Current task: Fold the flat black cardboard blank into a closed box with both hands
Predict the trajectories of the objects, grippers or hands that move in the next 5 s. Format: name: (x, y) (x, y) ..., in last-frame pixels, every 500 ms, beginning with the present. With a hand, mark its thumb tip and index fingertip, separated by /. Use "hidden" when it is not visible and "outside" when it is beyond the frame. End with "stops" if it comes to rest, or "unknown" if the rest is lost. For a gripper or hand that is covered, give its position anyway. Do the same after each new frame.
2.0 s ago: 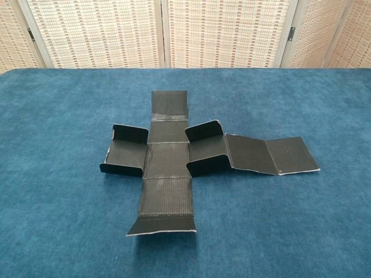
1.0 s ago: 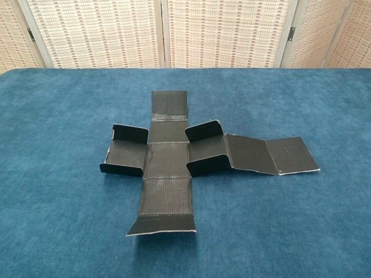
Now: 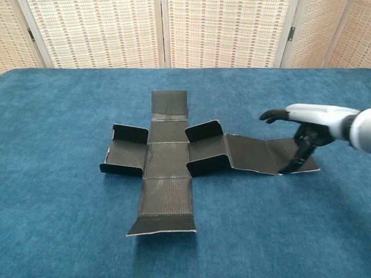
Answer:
black cardboard box: (189, 162) (189, 162) (188, 162) (184, 159) (181, 160) (173, 165) (166, 163) (170, 168) (168, 169) (163, 163) (155, 149)
left robot hand: outside outside outside outside (63, 146)/(86, 93) (82, 159)/(103, 108) (97, 166)/(126, 111) (123, 167)/(147, 107) (129, 185)/(153, 128) (134, 191)/(151, 138) (130, 182)/(144, 134)
right robot hand: (279, 172)/(267, 122) (252, 177)/(243, 132) (243, 175)/(234, 136) (235, 166)/(228, 128) (231, 164)/(221, 124) (227, 166)/(214, 125) (221, 164)/(202, 123) (213, 152)/(173, 115) (203, 145)/(152, 119) (194, 140)/(138, 115) (204, 121)/(163, 92)

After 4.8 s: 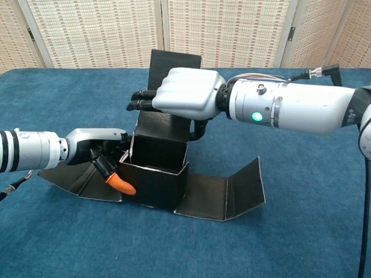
black cardboard box: (162, 156) (145, 137) (127, 108) (120, 66) (124, 71) (128, 87) (129, 118) (143, 148) (149, 163) stops
left robot hand: (135, 192)/(150, 141) (123, 166)/(136, 123) (109, 129)/(123, 100) (102, 81)/(124, 70) (107, 90)/(128, 72) (113, 108)/(131, 80) (112, 142)/(129, 100) (129, 188)/(145, 133) (134, 200)/(149, 146) (132, 204)/(148, 147) (132, 205)/(148, 148)
right robot hand: (189, 138)/(128, 108) (226, 96)/(216, 67) (270, 56)/(303, 31) (266, 53)/(301, 36) (208, 50)/(244, 34) (168, 56)/(204, 33) (160, 104)/(127, 54) (179, 163)/(150, 126) (180, 181)/(141, 155) (188, 185)/(146, 158) (183, 187)/(140, 162)

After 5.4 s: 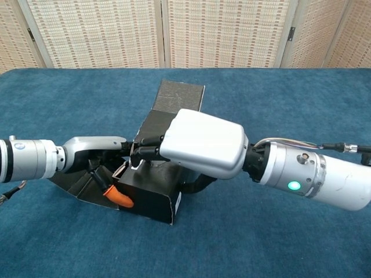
black cardboard box: (150, 166) (148, 163) (148, 162) (148, 163) (148, 164) (148, 164) (151, 164) (155, 163) (157, 165) (160, 158) (162, 156)
left robot hand: (133, 205)/(148, 148) (131, 204)/(147, 147) (130, 204)/(147, 146) (129, 205)/(146, 147) (129, 206)/(146, 148) (129, 207)/(146, 149) (132, 206)/(148, 149) (135, 203)/(151, 148) (137, 204)/(152, 151) (135, 197)/(149, 146) (124, 183)/(139, 129)
right robot hand: (179, 188)/(135, 166) (183, 183)/(140, 157) (189, 182)/(147, 155) (190, 182)/(149, 158) (189, 184)/(156, 165) (186, 187)/(164, 174) (182, 187)/(161, 175) (188, 189)/(163, 176) (193, 196)/(169, 181) (194, 186)/(170, 170) (208, 180)/(173, 140)

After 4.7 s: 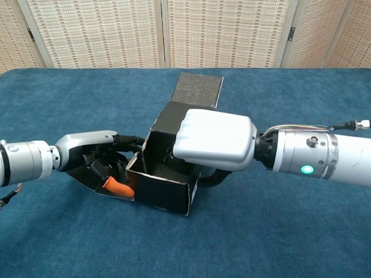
black cardboard box: (163, 153) (161, 158) (160, 160) (160, 160) (133, 151) (133, 151) (128, 151) (140, 110) (147, 71) (157, 67) (154, 98)
left robot hand: (133, 194)/(146, 142) (118, 175)/(135, 119) (100, 155)/(118, 96) (96, 145)/(114, 86) (92, 139)/(108, 82) (83, 132)/(99, 74) (75, 131)/(91, 73) (67, 144)/(79, 109) (78, 179)/(90, 157) (99, 135)/(113, 111) (96, 85)/(110, 60)
right robot hand: (197, 182)/(174, 166) (216, 178)/(172, 123) (261, 193)/(237, 136) (232, 217)/(212, 167) (188, 191)/(179, 147) (181, 194)/(182, 143) (153, 191)/(162, 137) (153, 141)/(170, 106) (155, 93)/(176, 76) (178, 94)/(199, 80) (170, 126)/(192, 102)

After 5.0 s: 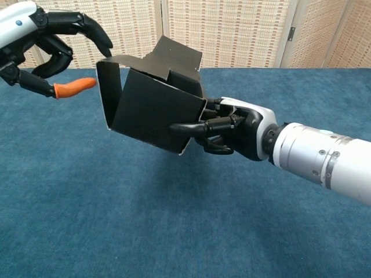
black cardboard box: (154, 100) (148, 113) (152, 124) (156, 136) (154, 140) (154, 140) (153, 132) (159, 132) (151, 136) stops
left robot hand: (96, 82)/(110, 56) (106, 95)/(126, 70) (120, 122)/(143, 108) (126, 143)/(150, 141) (123, 148)/(148, 149) (121, 150)/(140, 154) (119, 141)/(153, 137) (109, 148)/(138, 90) (96, 145)/(118, 86) (93, 158)/(111, 109) (112, 168)/(127, 125)
right robot hand: (170, 128)/(192, 104) (161, 151)/(179, 114) (163, 168)/(176, 124) (166, 182)/(174, 137) (162, 188)/(170, 143) (164, 187)/(169, 140) (164, 178)/(170, 132) (170, 174)/(175, 130) (168, 183)/(174, 133) (194, 174)/(196, 124) (217, 129)/(216, 82)

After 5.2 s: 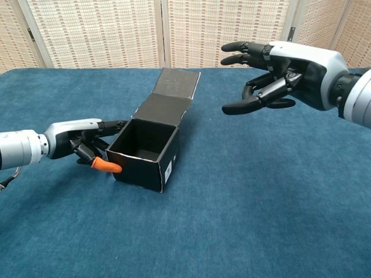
black cardboard box: (152, 136) (152, 136) (148, 121) (143, 111) (137, 122) (130, 142) (125, 149) (124, 150) (128, 153) (128, 150) (128, 149)
left robot hand: (121, 170)/(134, 127) (128, 173)/(137, 131) (127, 156)/(135, 116) (123, 152)/(132, 108) (121, 159)/(131, 113) (116, 162)/(126, 120) (108, 169)/(119, 117) (87, 177)/(104, 121) (68, 173)/(86, 116) (64, 171)/(84, 112) (63, 169)/(82, 110)
right robot hand: (223, 109)/(221, 63) (230, 113)/(227, 69) (227, 137)/(228, 111) (184, 115)/(191, 99) (157, 100)/(161, 80) (143, 134)/(143, 107) (139, 144)/(139, 114) (129, 149)/(130, 119) (135, 159)/(133, 129) (135, 162)/(129, 142) (134, 161)/(135, 146)

